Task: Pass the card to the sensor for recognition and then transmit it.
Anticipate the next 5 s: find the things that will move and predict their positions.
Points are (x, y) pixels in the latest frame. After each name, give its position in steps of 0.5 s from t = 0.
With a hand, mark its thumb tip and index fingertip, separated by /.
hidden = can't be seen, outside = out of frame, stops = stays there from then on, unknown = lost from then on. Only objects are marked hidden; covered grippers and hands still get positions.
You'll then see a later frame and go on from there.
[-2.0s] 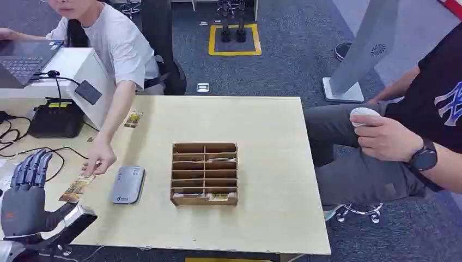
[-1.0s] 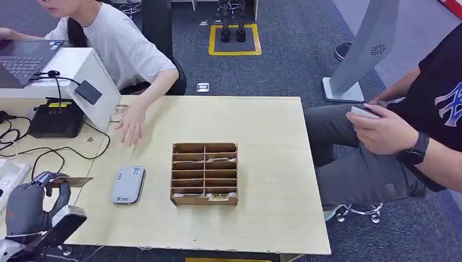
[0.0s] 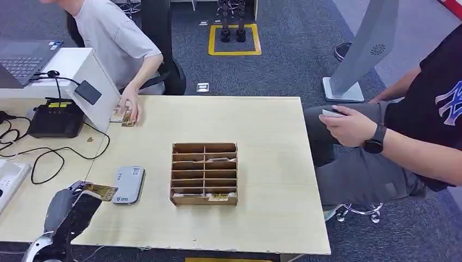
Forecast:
gold printed card: (100, 192) (103, 189) (105, 188) (107, 187) (111, 187) (118, 186) (118, 185) (116, 179) (98, 153) (90, 132) (101, 127)
gold printed card: (129, 118) (117, 119) hidden hidden hidden hidden (117, 114) stops
robot hand: (88, 193)/(89, 185) (92, 190)/(92, 182) (96, 189)/(95, 182) (99, 188)/(98, 181) (103, 189)/(102, 181) (109, 187)/(109, 179) (112, 187)/(115, 179) (108, 181)/(109, 174) (92, 155)/(88, 148) (86, 134)/(81, 126) (95, 132)/(89, 117)
white-shirted person's hand, image right: (121, 111)/(132, 119) (110, 111)/(108, 119) (111, 111)/(110, 120) (112, 111)/(112, 121) (113, 111)/(113, 122) (111, 112)/(113, 122) (112, 106)/(114, 119) (120, 104)/(122, 114) (120, 104)/(123, 110) (107, 118)/(108, 123) (113, 124)/(108, 131)
black-shirted person's hand with wristwatch: (333, 107)/(320, 117) (320, 109)/(308, 120) (317, 111)/(306, 121) (314, 112)/(304, 122) (312, 114)/(302, 123) (311, 117)/(301, 126) (310, 110)/(300, 119) (323, 83)/(304, 90) (326, 64)/(305, 67) (324, 61)/(304, 63) (334, 68)/(315, 71)

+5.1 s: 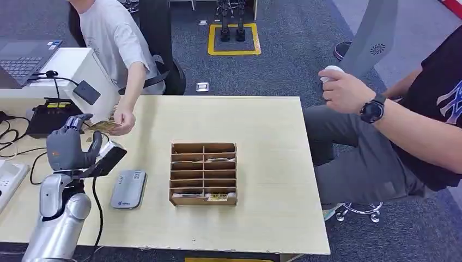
gold printed card: (105, 127) (120, 113) stops
gold printed card: (188, 195) (188, 195) (188, 195) (188, 195) (188, 195) (188, 195) (188, 195) (188, 195) (188, 195) (188, 195) (184, 203)
robot hand: (97, 132)/(92, 116) (105, 166)/(92, 118) (128, 211)/(123, 166) (157, 223)/(157, 179) (176, 228)/(178, 185) (180, 226)/(180, 181) (181, 216)/(180, 172) (182, 217)/(183, 174) (185, 220)/(187, 177) (188, 217)/(189, 177) (184, 206)/(189, 200)
white-shirted person's hand, image right: (117, 123)/(110, 131) (126, 106)/(130, 112) (119, 105)/(122, 113) stops
white-shirted person's hand, image left: outside (12, 31)/(7, 22) (7, 49)/(0, 45) (11, 49)/(0, 44) (12, 48)/(0, 43) (10, 44)/(0, 41) (12, 49)/(0, 43) (9, 44)/(0, 37) (7, 21)/(5, 12) (30, 1)/(27, 0) (43, 7)/(41, 0)
black-shirted person's hand with wristwatch: (338, 70)/(319, 74) (426, 80)/(407, 84) (437, 88)/(419, 92) (401, 96)/(384, 99) (378, 97)/(363, 100) (375, 90)/(359, 93) (376, 90)/(360, 93) (377, 91)/(360, 94) (376, 90)/(360, 93) (375, 93)/(360, 96) (373, 96)/(359, 99)

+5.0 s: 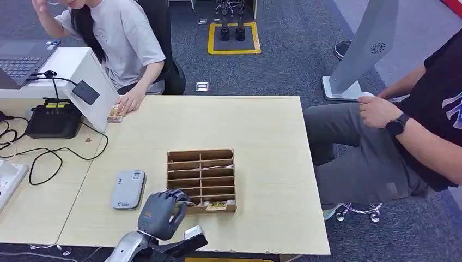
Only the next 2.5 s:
gold printed card: (184, 203) (173, 188) (162, 175) (153, 162) (133, 137) (102, 127)
robot hand: (184, 206)/(189, 200) (170, 188)/(175, 183) (156, 173)/(162, 168) (147, 161)/(154, 156) (129, 138)/(134, 131) (101, 127)/(104, 120)
white-shirted person's hand, image right: (116, 103)/(119, 112) (116, 103)/(119, 112) (119, 103)/(121, 112) (132, 106)/(130, 115) (130, 116)/(129, 130) (116, 118)/(113, 132)
white-shirted person's hand, image left: (43, 7)/(41, 0) (38, 9)/(32, 1) (35, 10)/(28, 1) (41, 8)/(36, 1) (30, 18)/(24, 9) outside
black-shirted person's hand with wristwatch: (373, 96)/(359, 99) (417, 52)/(400, 56) (434, 22)/(416, 28) (364, 51)/(343, 56) (352, 63)/(332, 69) (350, 65)/(330, 71)

